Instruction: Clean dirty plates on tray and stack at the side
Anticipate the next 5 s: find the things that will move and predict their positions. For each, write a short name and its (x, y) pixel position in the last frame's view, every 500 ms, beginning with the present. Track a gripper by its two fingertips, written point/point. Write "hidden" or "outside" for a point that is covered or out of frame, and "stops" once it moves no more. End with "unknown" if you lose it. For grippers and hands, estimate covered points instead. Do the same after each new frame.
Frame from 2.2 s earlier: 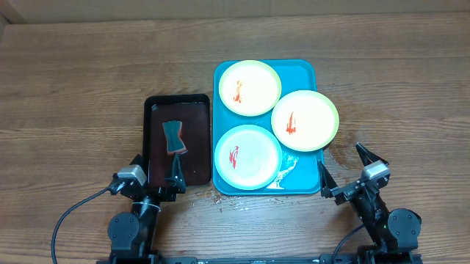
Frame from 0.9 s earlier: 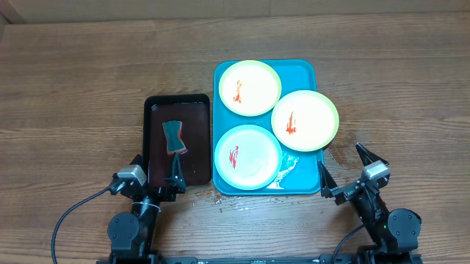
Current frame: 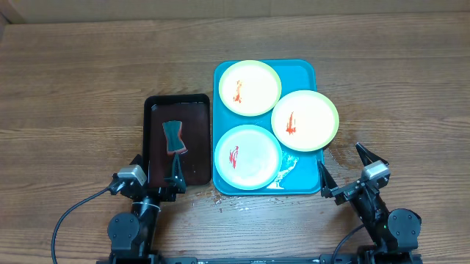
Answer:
green and orange sponge: (174, 138) (174, 138) (174, 138) (174, 138) (174, 138) (174, 138) (174, 138) (175, 138) (180, 137) (183, 137) (186, 136)
robot's left gripper: (140, 156)/(174, 154) (134, 155)/(169, 151) (131, 137)/(171, 138) (146, 101)/(184, 98) (157, 110)/(192, 105) (149, 118)/(181, 112) (159, 138)/(181, 131) (175, 140)/(175, 140) (178, 134)/(178, 134) (173, 136)/(190, 132) (182, 139)/(183, 139)
robot's right gripper: (319, 161)/(356, 145) (319, 160)/(356, 144) (323, 151)/(357, 137) (309, 110)/(337, 107) (270, 152)/(291, 150) (278, 156)/(280, 156) stops

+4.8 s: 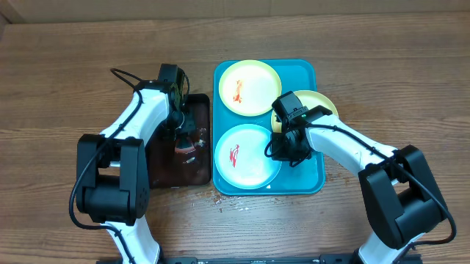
green and orange sponge: (184, 138) (196, 133) (250, 140) (239, 150) (239, 153) (240, 154) (229, 153) (235, 155) (241, 159) (233, 158) (227, 148)
robot's left gripper: (183, 136)/(183, 135) (195, 121)/(195, 121) (251, 134)/(251, 134) (226, 146)/(226, 146) (242, 143)/(242, 143) (235, 155)/(235, 155) (224, 146)/(224, 146) (239, 150)/(240, 150) (247, 157)/(247, 158) (222, 151)/(222, 151) (222, 147)/(222, 147)

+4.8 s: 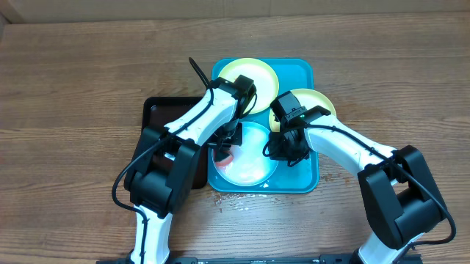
light blue plate: (245, 154) (247, 155) (248, 155) (251, 144) (217, 127) (182, 112) (184, 112) (187, 106) (187, 106) (220, 86) (334, 71)
green and orange sponge: (224, 154) (230, 141) (173, 137) (172, 144) (172, 146) (172, 146) hidden hidden (172, 146) stops
robot's left gripper: (216, 149)/(216, 149) (226, 135)/(226, 135) (170, 133)/(170, 133) (153, 136)/(181, 127) (115, 107)/(148, 85) stops
robot's right gripper: (278, 157)/(279, 157) (280, 157)/(281, 157) (280, 157)/(280, 157) (288, 146)/(288, 146) (249, 111)/(250, 110) (220, 106)/(220, 106) (220, 107)/(220, 107) (224, 101)/(224, 101) (224, 101)/(225, 101) (241, 97)/(241, 97) (380, 85)/(380, 85)

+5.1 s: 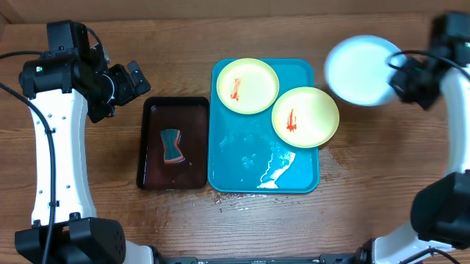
light blue plate: (365, 70) (366, 123) stops
yellow plate: (305, 117) (303, 117) (303, 117) (303, 117) (294, 122) (279, 130) (273, 138) (270, 146) (268, 150) (266, 152) (264, 152)
green and orange sponge: (172, 146) (172, 146) (172, 146) (172, 146) (172, 146) (172, 146) (172, 147) (173, 149) (174, 142) (176, 133) (221, 126)
robot's left gripper: (115, 107)/(148, 86) (115, 107)/(148, 86) (128, 103)/(163, 88) (141, 103)/(177, 93) (139, 104)/(176, 94) (143, 127)/(175, 117) (162, 149)/(177, 144) (168, 152)/(172, 151) (169, 151)/(178, 149) (171, 149)/(172, 149) (223, 120)/(223, 120)
robot's right gripper: (400, 98)/(400, 98) (388, 145)/(393, 151) (344, 116)/(360, 124) (332, 128)/(338, 129) (334, 133)/(334, 133) (316, 131)/(316, 131) (306, 148)/(306, 148) (303, 150)/(303, 150) (302, 148)/(302, 148) (299, 154)/(299, 154) (296, 156)/(296, 156)

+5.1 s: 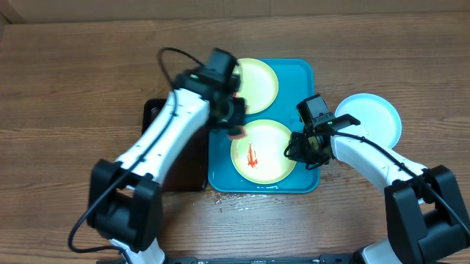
green and orange sponge: (236, 125) (245, 151) (256, 148) (262, 160) (253, 155) (245, 150) (243, 149) (241, 148) (239, 147) (260, 156) (254, 160)
robot's left gripper: (237, 122)/(238, 122) (244, 148)/(244, 148) (260, 146)/(260, 146) (261, 162)/(261, 162) (235, 141)/(235, 141) (244, 143)/(244, 144) (271, 151)/(272, 151) (253, 154)/(253, 154) (234, 141)/(235, 141) (271, 149)/(271, 149) (251, 164)/(251, 164)

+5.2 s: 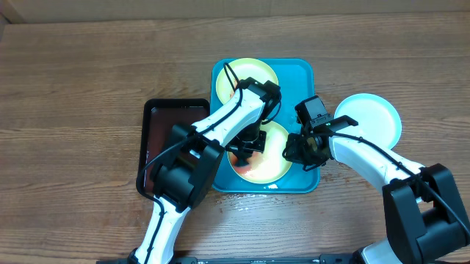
yellow plate: (260, 152) (262, 151) (263, 150) (262, 150) (260, 149) (262, 150) (257, 137) (231, 120) (196, 119) stops
green and orange sponge: (244, 161) (254, 161) (265, 161) (250, 161) (227, 142) (183, 124) (168, 140) (168, 145) stops
robot's left gripper: (240, 158)/(240, 158) (235, 137)/(235, 137) (270, 155)/(270, 155) (247, 159)/(247, 159) (230, 140)/(231, 140) (173, 116)/(174, 116) (154, 140)/(170, 135) (125, 106)/(155, 87) (121, 106)/(154, 84) (115, 107)/(150, 85) (115, 107)/(149, 85)
robot's right gripper: (293, 157)/(293, 157) (292, 157)/(292, 157) (295, 157)/(295, 157) (294, 157)/(294, 157) (293, 157)/(293, 157) (294, 158)/(294, 158) (296, 150)/(297, 150) (263, 104)/(263, 104) (229, 116)/(229, 116) (221, 119)/(221, 119) (223, 116)/(223, 116)

